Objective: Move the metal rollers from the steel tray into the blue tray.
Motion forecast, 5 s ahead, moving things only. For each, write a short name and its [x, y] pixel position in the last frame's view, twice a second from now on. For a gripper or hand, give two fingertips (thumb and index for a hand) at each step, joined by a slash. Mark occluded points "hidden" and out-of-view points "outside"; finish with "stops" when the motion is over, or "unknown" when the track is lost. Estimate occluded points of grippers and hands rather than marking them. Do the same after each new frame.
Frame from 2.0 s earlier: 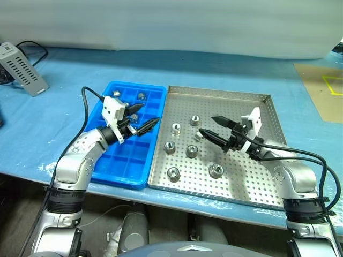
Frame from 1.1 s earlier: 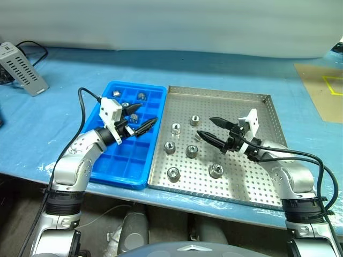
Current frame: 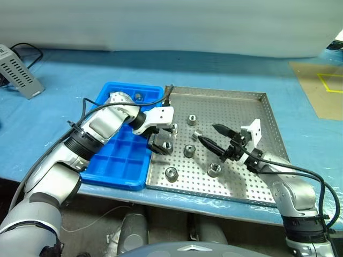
metal roller: [167, 147] [163, 148] [164, 148] [166, 146] [170, 141] [139, 116] [103, 120] [91, 138] [96, 133] hidden hidden
metal roller: [174, 128] [170, 130] hidden hidden hidden [171, 130] [178, 129] [187, 129] [189, 130] [187, 130] [179, 129]
metal roller: [171, 174] [168, 175] [169, 175] [170, 176] [169, 176] [169, 176] [175, 176] [181, 176] [183, 176] [181, 176] [176, 175]
metal roller: [189, 151] [185, 150] [185, 151] [186, 152] [186, 152] [187, 152] [193, 153] [200, 154] [202, 154] [201, 154] [195, 152]
perforated steel tray: [217, 142] [213, 141] [213, 142] [214, 143] [214, 142] [215, 143] [222, 146] [231, 149] [234, 151] [231, 149] [223, 146]
blue compartment tray: [121, 134] [116, 137] [117, 137] [118, 138] [117, 137] [117, 137] [125, 134] [134, 131] [137, 131] [134, 132] [127, 133]
left gripper: [168, 154]/[175, 132] [162, 157]/[168, 136] [162, 158]/[167, 139] [166, 152]/[169, 142] [171, 146]/[174, 137] [144, 121]/[141, 109] [109, 124]/[103, 113] [97, 142]/[88, 133] [107, 134]/[94, 124] [137, 122]/[119, 108] [169, 118]/[159, 99]
right gripper: [198, 137]/[212, 125] [185, 152]/[198, 134] [188, 149]/[202, 133] [188, 149]/[203, 134] [187, 148]/[201, 132] [176, 154]/[185, 131] [170, 156]/[176, 130] [169, 158]/[171, 132] [170, 159]/[172, 133] [175, 155]/[181, 132] [182, 151]/[191, 131]

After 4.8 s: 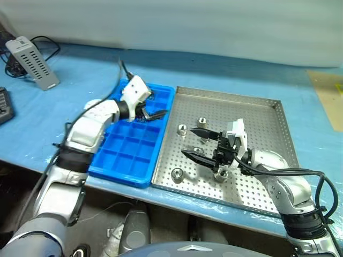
metal roller: [182, 130] [176, 129] [173, 130] [172, 129] [172, 129] [165, 119] [144, 118] [121, 125] [126, 124] [129, 126] [127, 128]
metal roller: [177, 175] [173, 175] [171, 175] [171, 176] [170, 176] [170, 176] [172, 176] [179, 176] [183, 176] [183, 176] [179, 176]
metal roller: [198, 153] [192, 152] [190, 152] [189, 152] [188, 153] [187, 153] [190, 153] [199, 153] [204, 153] [204, 153] [199, 153]
small metal roller: [205, 138] [199, 136] [197, 136] [196, 137] [195, 137] [194, 137] [198, 137] [205, 139] hidden hidden [207, 139]
perforated steel tray: [226, 147] [219, 145] [217, 144] [216, 145] [215, 145] [215, 144] [218, 145] [229, 149] [235, 151] [235, 151] [228, 148]
blue compartment tray: [129, 132] [123, 134] [121, 136] [120, 137] [119, 137] [118, 137] [121, 135] [132, 132] [138, 131] [137, 131] [132, 132]
left gripper: [168, 111]/[153, 93] [172, 127]/[167, 108] [174, 135]/[175, 116] [173, 134]/[175, 122] [173, 133]/[175, 125] [168, 123]/[166, 113] [149, 122]/[143, 112] [126, 127]/[117, 121] [135, 121]/[123, 116] [156, 105]/[140, 95] [185, 110]/[173, 94]
right gripper: [181, 150]/[189, 130] [183, 153]/[194, 133] [183, 156]/[196, 137] [182, 156]/[197, 138] [183, 156]/[197, 138] [178, 158]/[191, 136] [174, 159]/[182, 132] [171, 158]/[173, 128] [171, 157]/[173, 128] [173, 155]/[176, 128] [175, 153]/[182, 128]

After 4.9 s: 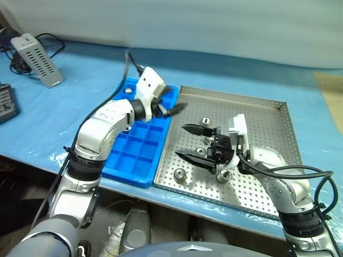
metal roller: [127, 128] hidden hidden [148, 112] [173, 123] [174, 123] [178, 121] [182, 121] [183, 121] hidden hidden
metal roller: [180, 176] [176, 175] [171, 175] [169, 175] [171, 172] [176, 157] [181, 148] [185, 148] [186, 148] [182, 148] [179, 149]
metal roller: [200, 153] [195, 152] [189, 152] [187, 152] [187, 153] [188, 150] [192, 148] [196, 149] [196, 149] [193, 149] [190, 150]
small metal roller: [208, 140] [203, 138] [197, 136] [195, 135] [195, 136] [197, 132] [204, 128] [214, 125] [222, 119] [224, 110] [231, 103]
perforated steel tray: [229, 149] [223, 146] [217, 144] [215, 143] [215, 144] [216, 141] [221, 140] [225, 141] [225, 141] [220, 140] [219, 140]
blue compartment tray: [133, 132] [127, 134] [120, 135] [118, 136] [119, 136] [118, 136] [121, 135] [125, 134] [125, 134] [120, 135] [120, 136]
left gripper: [187, 104]/[173, 88] [178, 135]/[173, 119] [169, 167]/[173, 149] [166, 182]/[174, 167] [170, 180]/[176, 167] [177, 156]/[178, 144] [166, 136]/[163, 125] [162, 135]/[158, 124] [182, 145]/[181, 134] [186, 153]/[188, 143] [183, 155]/[185, 143]
right gripper: [175, 152]/[181, 126] [174, 157]/[183, 134] [173, 163]/[186, 141] [172, 166]/[185, 145] [171, 166]/[186, 145] [170, 164]/[184, 141] [171, 158]/[181, 134] [172, 153]/[180, 129] [172, 153]/[181, 131] [176, 157]/[188, 136] [176, 158]/[189, 136]
hand on the left: outside outside [106, 127]/[116, 118] [146, 115]/[153, 108] [158, 111]/[167, 105] outside outside outside outside outside outside

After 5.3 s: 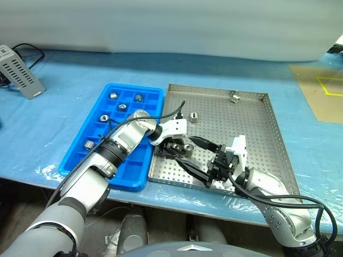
metal roller: [177, 148] [176, 147] [174, 132] [163, 139] [170, 138] [176, 136] [178, 134] [180, 130] stops
metal roller: [188, 150] [188, 148] [187, 132] [176, 139] [184, 138] [190, 136] [192, 134] [194, 128] stops
small metal roller: [235, 99] [235, 99] [235, 97] [235, 97] [235, 97] [234, 97] [234, 97] [234, 97] [235, 97] [243, 103] [216, 133]
left gripper: [181, 155]/[184, 143] [181, 153]/[183, 141] [183, 137]/[182, 126] [171, 145]/[172, 132] [178, 144]/[179, 131] [184, 142]/[185, 129] [187, 140]/[187, 127] [190, 135]/[188, 122] [190, 132]/[189, 119] [189, 133]/[187, 120] [189, 135]/[186, 122]
right gripper: [175, 158]/[188, 137] [175, 156]/[188, 135] [177, 155]/[189, 132] [181, 152]/[191, 130] [183, 149]/[194, 128] [186, 146]/[196, 129] [189, 140]/[198, 129] [191, 134]/[200, 123] [192, 131]/[200, 120] [191, 133]/[198, 119] [191, 134]/[197, 119]
hand on the right: outside outside outside outside outside outside outside [269, 96]/[266, 89] [243, 99]/[241, 94] [244, 105]/[239, 99] [214, 129]/[210, 125]

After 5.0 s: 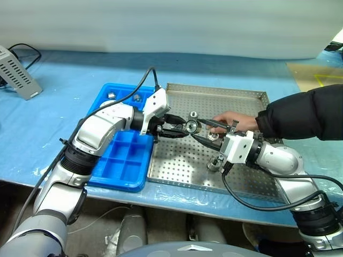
metal roller: [180, 129] [179, 131] [174, 128] [173, 129] [176, 131] [179, 131] [179, 131] [178, 132] [176, 132] [163, 129] [146, 126]
metal roller: [193, 127] [194, 130] [197, 136] [210, 128] [229, 118] [242, 134] [236, 140] [237, 142] [236, 142] hidden hidden
left gripper: [189, 135]/[186, 122] [189, 136]/[186, 124] [183, 131]/[181, 120] [183, 133]/[180, 122] [186, 134]/[183, 124] [189, 135]/[186, 124] [189, 135]/[186, 124] [188, 135]/[185, 124] [186, 135]/[183, 125] [173, 131]/[169, 121] [156, 127]/[150, 117]
right gripper: [191, 134]/[197, 119] [192, 138]/[197, 123] [196, 143]/[201, 129] [207, 132]/[216, 125] [226, 121]/[235, 116] [239, 135]/[248, 132] [232, 140]/[241, 137] [225, 143]/[238, 138] [223, 146]/[239, 138] [204, 135]/[218, 125] [183, 123]/[194, 112]
hand on the right: [211, 131]/[208, 127] [231, 133]/[221, 127] [279, 146]/[274, 140] outside outside outside outside outside outside outside outside

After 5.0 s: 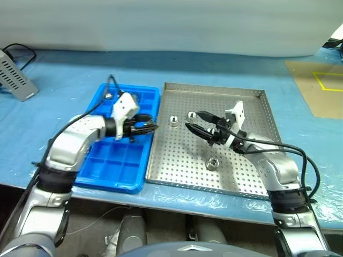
metal roller: [174, 121] [181, 120] [185, 121] [186, 122] [187, 122] [184, 121] [180, 120] [176, 120] [174, 120] [175, 122] [176, 123]
metal roller: [149, 126] [109, 125] [124, 123] [123, 124] hidden hidden hidden hidden [105, 130] stops
metal roller: hidden hidden hidden hidden hidden [244, 147] [242, 145] [237, 143] [233, 142] [233, 140] [233, 139]
small metal roller: [210, 133] hidden hidden hidden hidden [220, 135] [217, 135] [212, 133] [210, 132] stops
perforated steel tray: [215, 139] [223, 141] [228, 143] [229, 143] [230, 143] [226, 142] [222, 140] [218, 139] [215, 138] stops
blue compartment tray: [116, 137] [123, 134] [129, 132] [130, 132] [129, 131] [124, 132] [120, 133] [116, 134] stops
left gripper: [158, 127]/[153, 117] [119, 123]/[109, 116] [133, 121]/[122, 116] [132, 121]/[119, 116] [141, 108]/[122, 100] [174, 113]/[157, 97] [181, 123]/[171, 107] [181, 128]/[174, 110] [180, 130]/[176, 113] [179, 129]/[176, 117] [179, 128]/[175, 118]
right gripper: [185, 124]/[196, 112] [156, 118]/[165, 105] [155, 119]/[162, 107] [156, 119]/[165, 107] [158, 119]/[166, 106] [179, 105]/[190, 95] [195, 102]/[208, 93] [199, 106]/[214, 99] [201, 108]/[216, 102] [199, 109]/[213, 102] [197, 108]/[212, 100]

